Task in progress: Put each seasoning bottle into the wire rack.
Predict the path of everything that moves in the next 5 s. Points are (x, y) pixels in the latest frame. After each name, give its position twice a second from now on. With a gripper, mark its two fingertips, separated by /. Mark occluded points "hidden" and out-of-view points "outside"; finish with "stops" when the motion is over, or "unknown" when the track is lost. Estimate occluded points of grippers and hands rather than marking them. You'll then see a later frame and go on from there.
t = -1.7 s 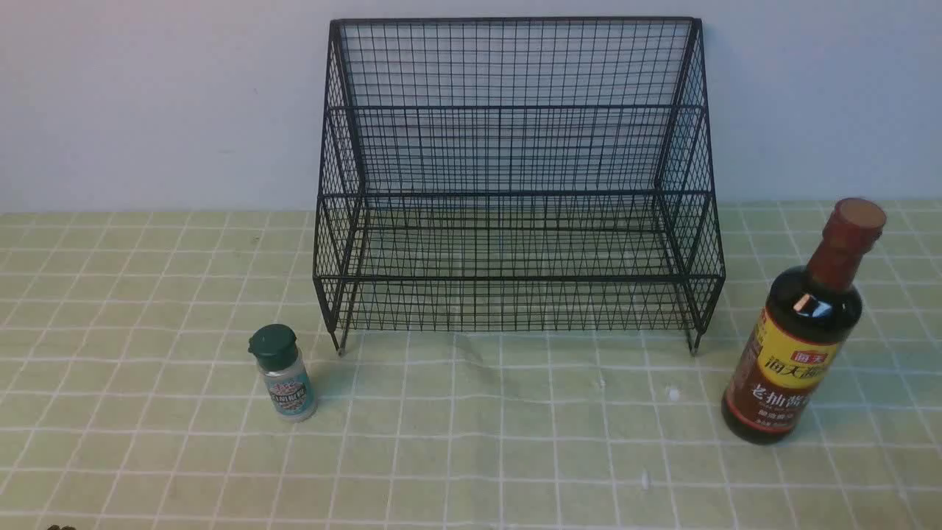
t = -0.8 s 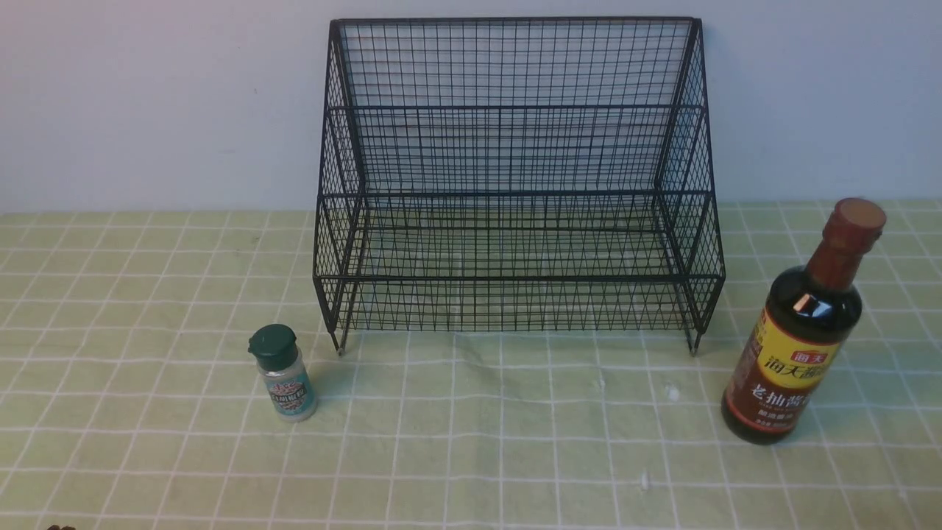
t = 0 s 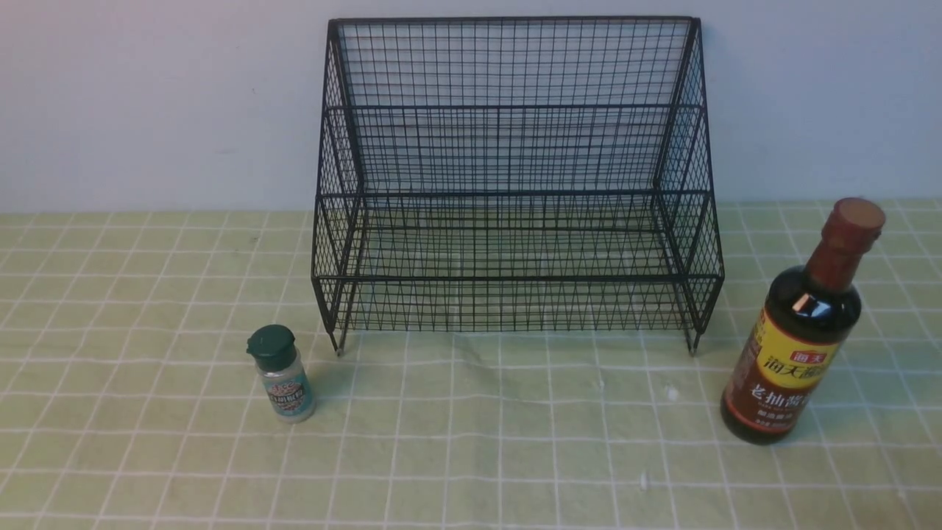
small green-capped seasoning shaker: (283, 374) (283, 374) (283, 374) (283, 374) (275, 363) (238, 307) (239, 272) (295, 268) (351, 264) (360, 266) (357, 270)
robot's left gripper: outside (73, 273)/(73, 273) (206, 364)/(206, 364) (244, 303)/(275, 311) (257, 343)/(315, 358) (256, 368)/(290, 378) (230, 167)/(272, 177) (344, 179)/(379, 192) (350, 243)/(381, 258) (350, 243)/(389, 260) (339, 167)/(350, 172)

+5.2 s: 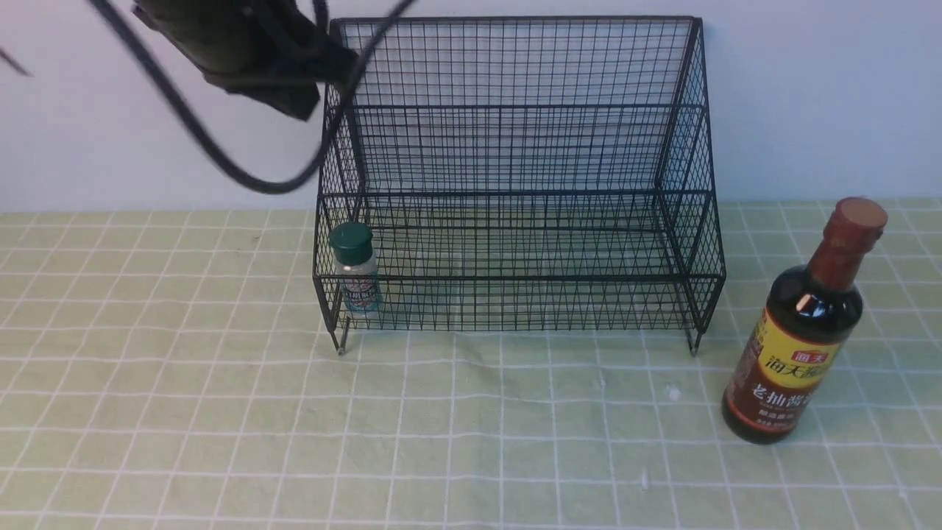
dark soy sauce bottle: (798, 330) (798, 330) (805, 317) (841, 253) (839, 177) (760, 122) (692, 141) (686, 181) (680, 204) stops
robot's left gripper: (316, 112)/(316, 112) (208, 85)/(208, 85) (154, 165)/(154, 165) (163, 168)/(163, 168) (166, 162)/(166, 162) (165, 162)/(165, 162) (164, 162)/(164, 162) (162, 168)/(162, 168) (157, 181)/(157, 181) (147, 180)/(147, 180) (44, 138)/(44, 138)
robot's right gripper: outside (822, 241)/(916, 230) (823, 257)/(865, 251) (857, 225)/(902, 216) outside outside (718, 17)/(753, 14) (698, 87)/(729, 79) (688, 87)/(730, 78) outside outside

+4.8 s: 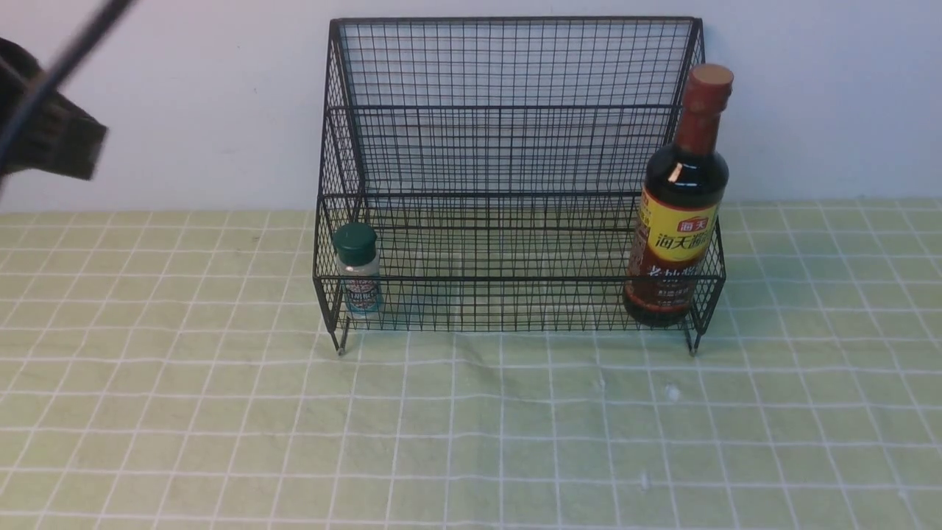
robot's left gripper: (90, 143)/(90, 143) outside outside outside outside outside outside stops

